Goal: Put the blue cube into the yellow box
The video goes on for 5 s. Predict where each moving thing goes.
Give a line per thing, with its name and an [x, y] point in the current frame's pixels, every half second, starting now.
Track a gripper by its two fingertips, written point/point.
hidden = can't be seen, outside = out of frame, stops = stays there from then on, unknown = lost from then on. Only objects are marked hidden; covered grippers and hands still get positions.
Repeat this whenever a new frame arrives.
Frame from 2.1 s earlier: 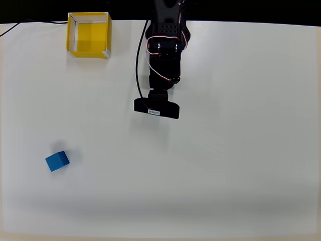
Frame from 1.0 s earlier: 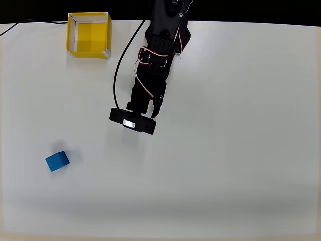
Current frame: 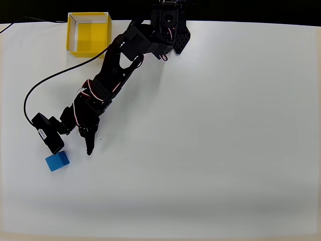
blue cube: [57, 161] [57, 161] [57, 161] [57, 161] [54, 160] [51, 160] [49, 159] [47, 158] [45, 157] [49, 135] [43, 76]
gripper: [67, 137]/[85, 156] [62, 148]/[82, 170] [58, 154]/[79, 174] [48, 155]/[68, 175] [42, 155]/[59, 172] [41, 156]/[55, 169] [41, 156]/[50, 165] [42, 155]/[51, 164] [39, 154]/[49, 164] [43, 140]/[54, 151] [38, 67]/[43, 82]

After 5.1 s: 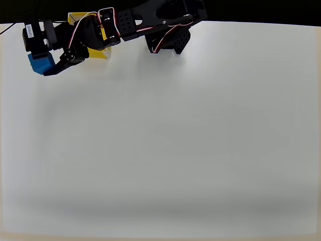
blue cube: [41, 62] [52, 23] [65, 25] [79, 29] [87, 32] [95, 35] [100, 36] [100, 36] hidden [100, 36] [100, 36]
gripper: [37, 54]/[41, 69] [51, 18]/[49, 32] [68, 22]/[66, 35] [84, 25]/[81, 37] [94, 29]/[92, 41] [95, 28]/[93, 49] [94, 21]/[91, 43] [91, 26]/[92, 45] [102, 68]/[103, 68] [134, 99]/[134, 99] [151, 98]/[151, 98]

